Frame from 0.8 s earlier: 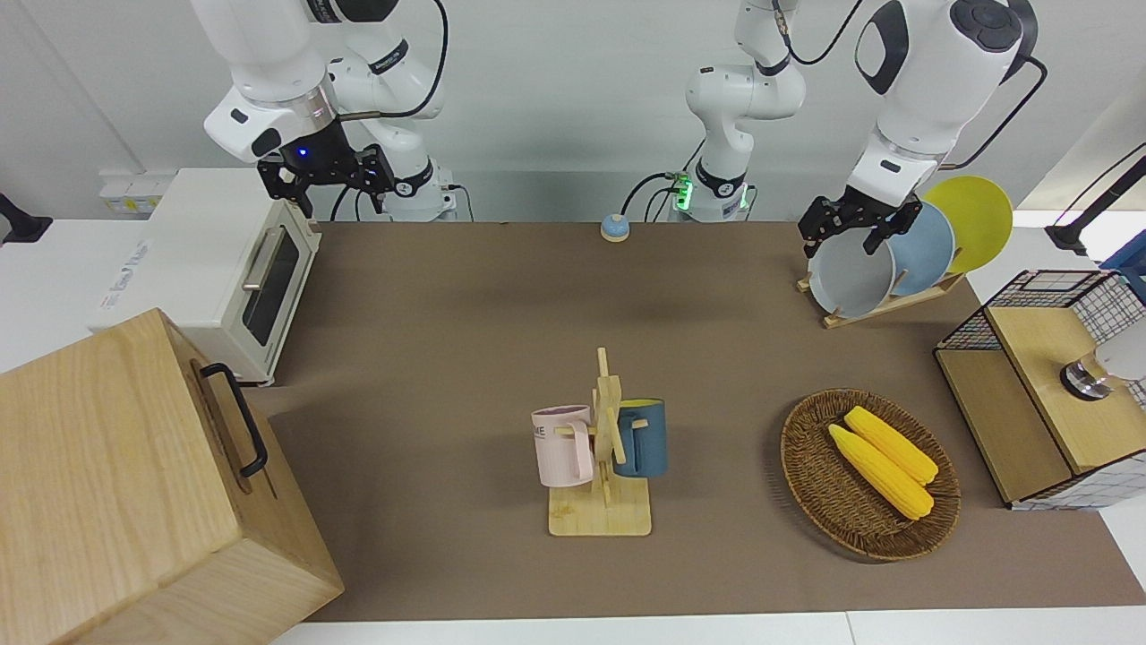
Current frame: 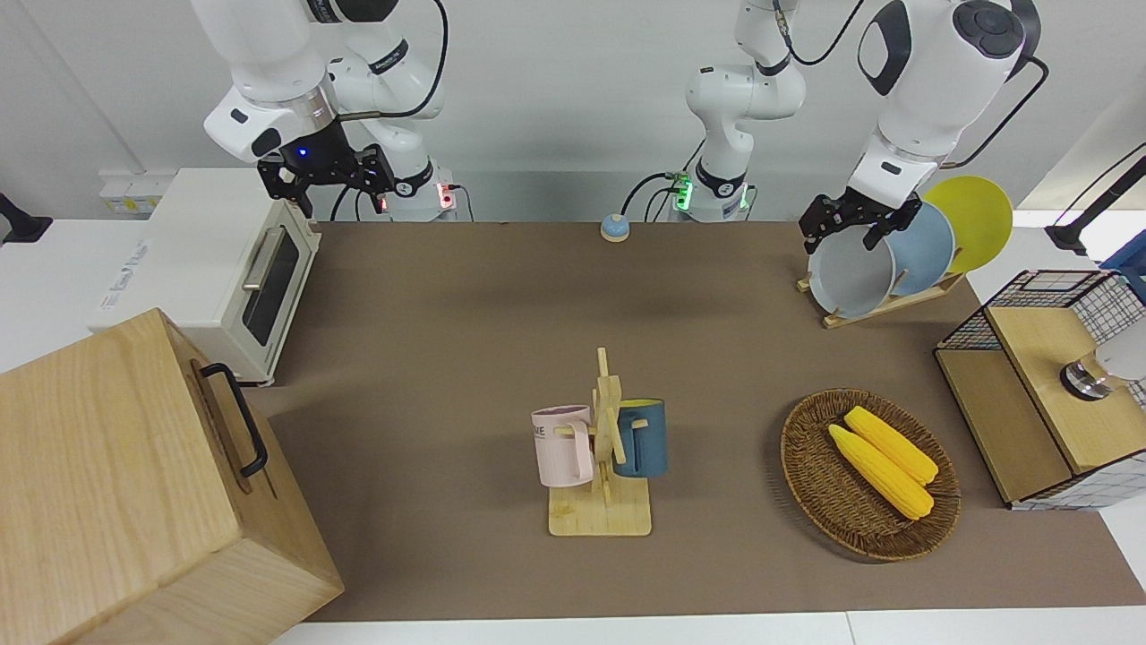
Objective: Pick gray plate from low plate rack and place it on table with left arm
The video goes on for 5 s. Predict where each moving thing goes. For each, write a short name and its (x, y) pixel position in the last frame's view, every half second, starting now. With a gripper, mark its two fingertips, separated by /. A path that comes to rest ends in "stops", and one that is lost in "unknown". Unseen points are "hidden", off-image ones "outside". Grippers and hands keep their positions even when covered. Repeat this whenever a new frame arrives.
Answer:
gray plate: (851, 272) (851, 272) (851, 272) (851, 272) (851, 272) (851, 272) (853, 271) (854, 271) (872, 251) (892, 214) (887, 209)
robot's left gripper: (811, 250)/(866, 245) (847, 242)/(905, 230) (875, 240)/(934, 223) (890, 247)/(945, 229) (871, 247)/(920, 232) (861, 251)/(898, 240) (871, 253)/(878, 250) (872, 252)/(878, 250) (890, 233)/(896, 231) (913, 195)/(918, 193) (911, 185)/(917, 183)

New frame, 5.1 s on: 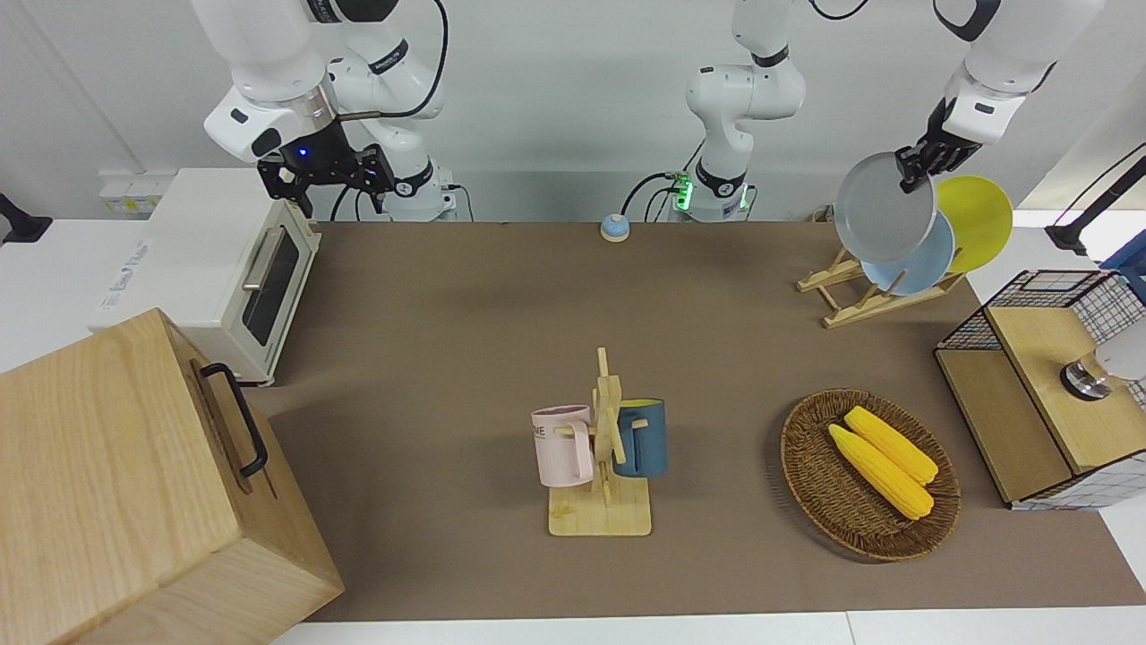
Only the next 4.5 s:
gray plate: (885, 208) (824, 229) (774, 253) (738, 279) (725, 299) (720, 306) (720, 324) stops
robot's left gripper: (905, 188)/(911, 186) (849, 215)/(854, 215) (786, 238)/(791, 238) (761, 271)/(766, 271) (749, 290)/(753, 290) (744, 296)/(749, 296) (736, 298)/(767, 296) (756, 290)/(799, 287) (826, 259)/(881, 255) (843, 245)/(900, 240)

